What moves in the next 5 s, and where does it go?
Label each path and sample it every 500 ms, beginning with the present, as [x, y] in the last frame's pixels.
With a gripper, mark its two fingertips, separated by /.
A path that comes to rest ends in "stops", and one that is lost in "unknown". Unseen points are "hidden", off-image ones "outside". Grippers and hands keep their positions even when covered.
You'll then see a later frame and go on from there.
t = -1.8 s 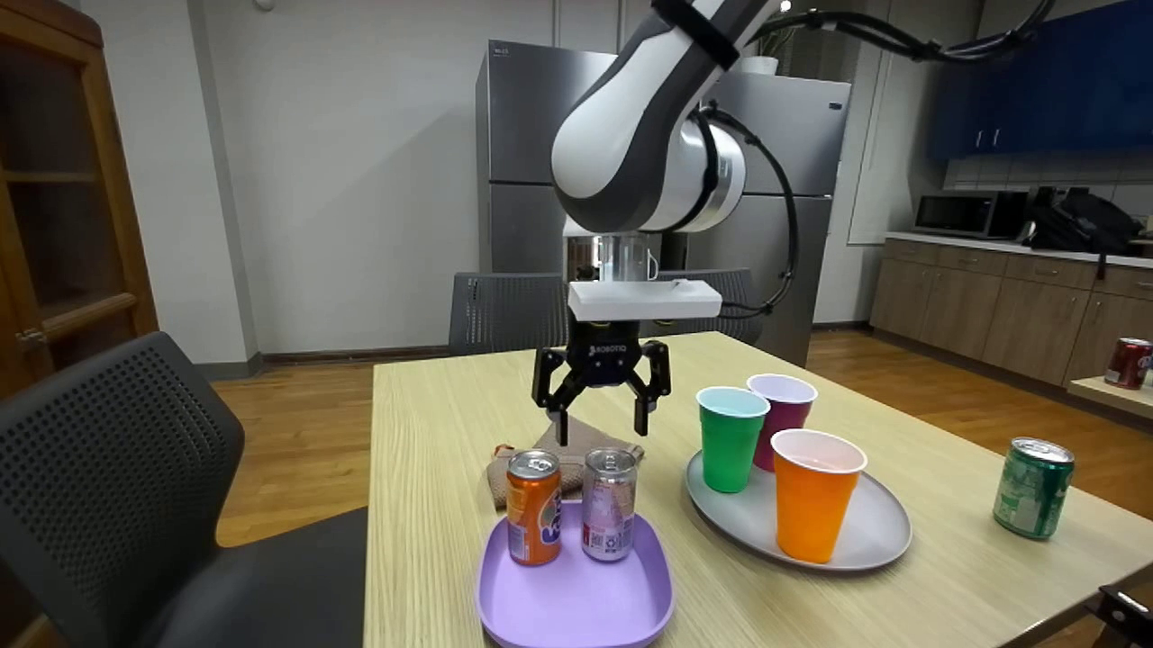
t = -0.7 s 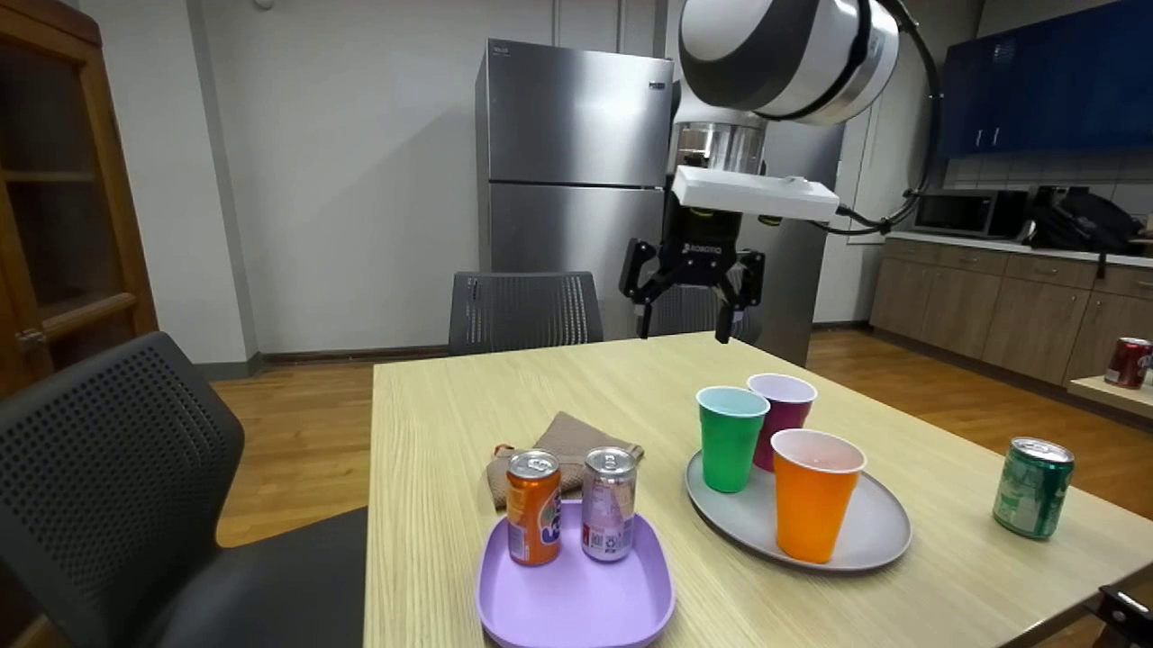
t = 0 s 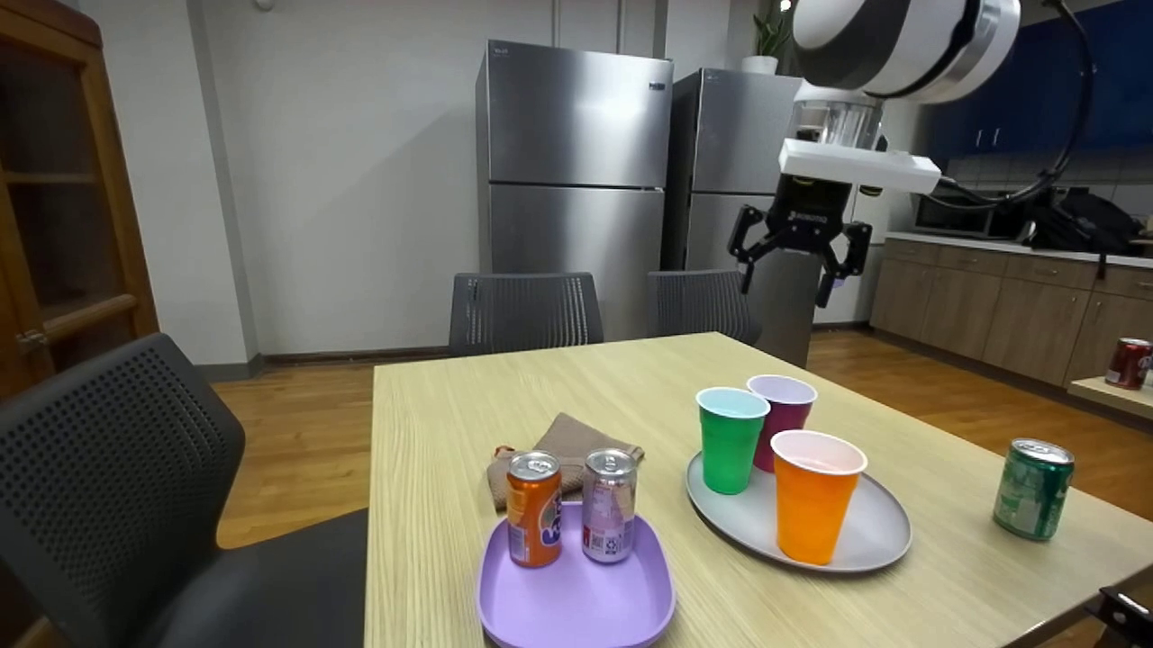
gripper: [815, 304]/[746, 294] [875, 302]/[804, 289] [924, 304]/[851, 290] [978, 318]/[899, 302] [1028, 344]/[942, 328] [1065, 373]/[972, 356] [1098, 424]/[997, 404] [1129, 468]/[1021, 445] [1125, 474]/[1017, 450] stops

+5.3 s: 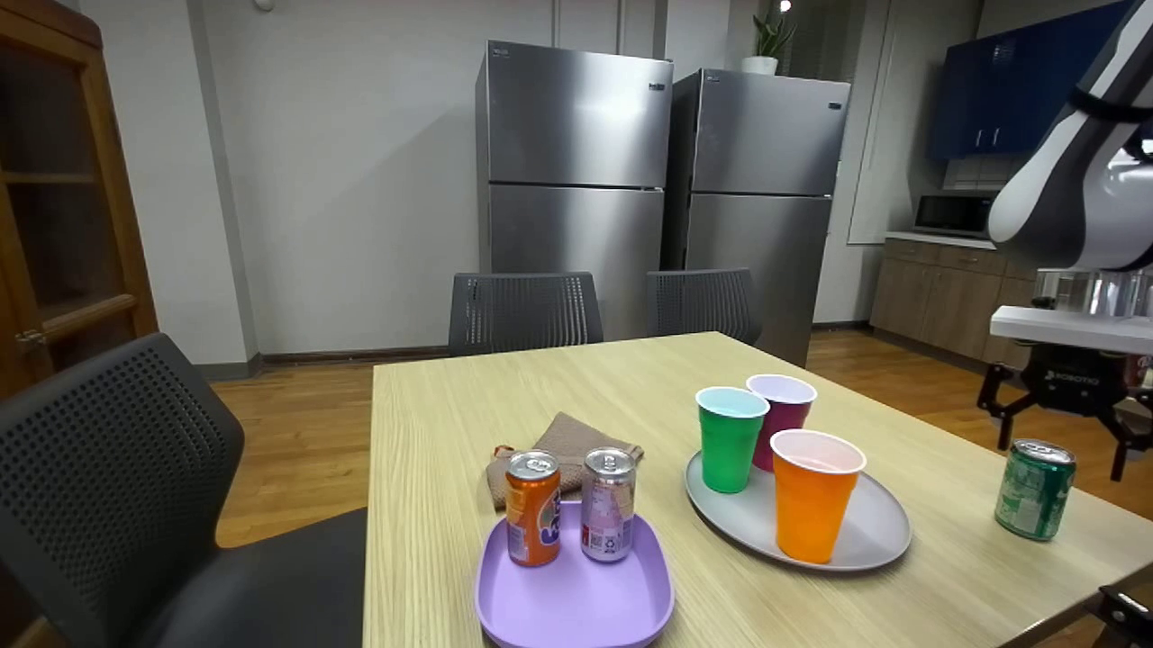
green soda can: [1036, 490] [1036, 490] [1036, 490] [1031, 481] [1026, 473] [993, 431] [956, 385] [915, 342] [869, 312] [825, 292] [787, 295]
gripper: [1115, 477]/[1010, 451] [1101, 473]/[1001, 445] [1095, 478]/[1002, 452] [1077, 479]/[1011, 461] [1069, 466]/[1003, 449] [1058, 423]/[994, 412] [1006, 371]/[948, 363] [949, 328]/[895, 321] [901, 295]/[849, 289] [857, 275]/[807, 268] [820, 269]/[768, 261]

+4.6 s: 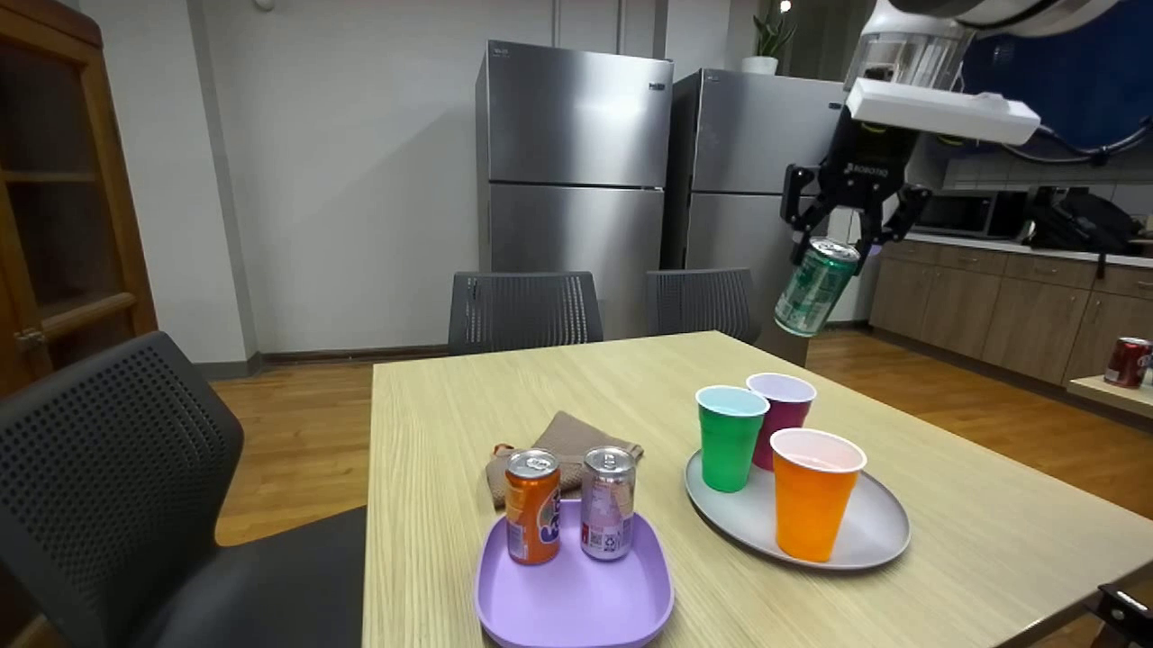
green soda can: [816, 288] [779, 297] [745, 318] [724, 357] [716, 401] [702, 442] [657, 466] [615, 486] [595, 502] [585, 518] [582, 532]
gripper: [849, 273]/[799, 265] [813, 271]/[761, 264] [777, 291]/[720, 287] [755, 320]/[696, 322] [749, 360]/[690, 370] [733, 401]/[673, 413] [686, 424]/[627, 436] [641, 451]/[582, 464] [621, 465]/[564, 478] [613, 485]/[557, 499] [609, 496]/[553, 510]

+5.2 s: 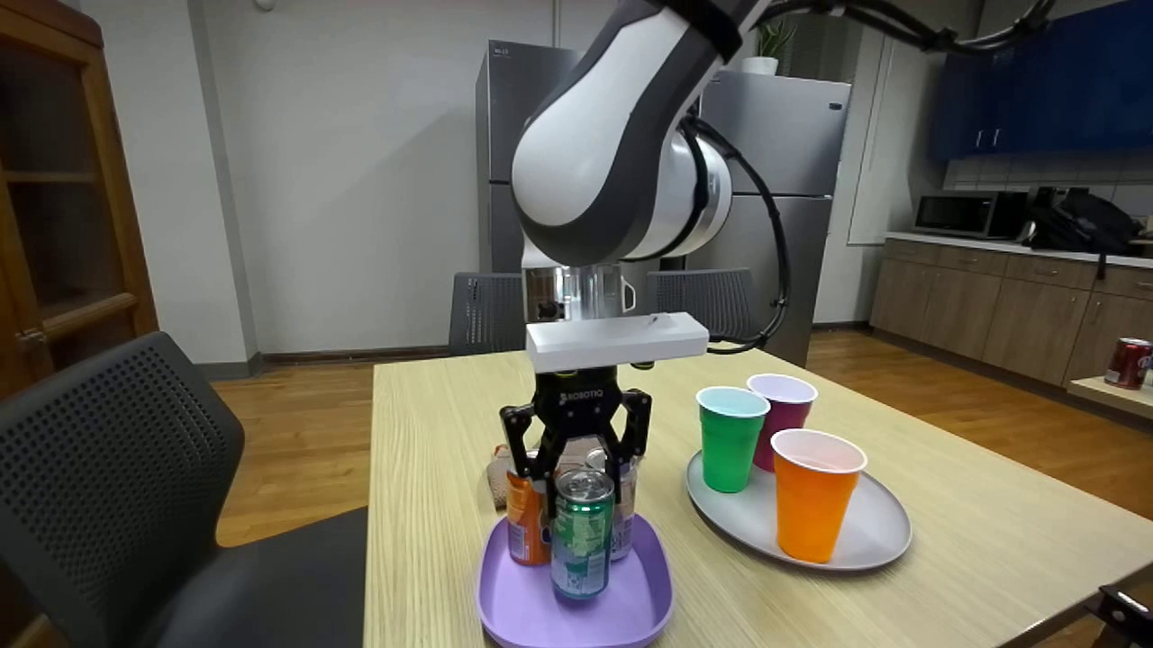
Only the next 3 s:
gripper: [609, 499]/[554, 514] [615, 497]/[547, 515] [621, 490]/[538, 512] [618, 478]/[533, 499] [619, 444]/[533, 461] [655, 397]/[572, 408] [718, 363]/[638, 367]

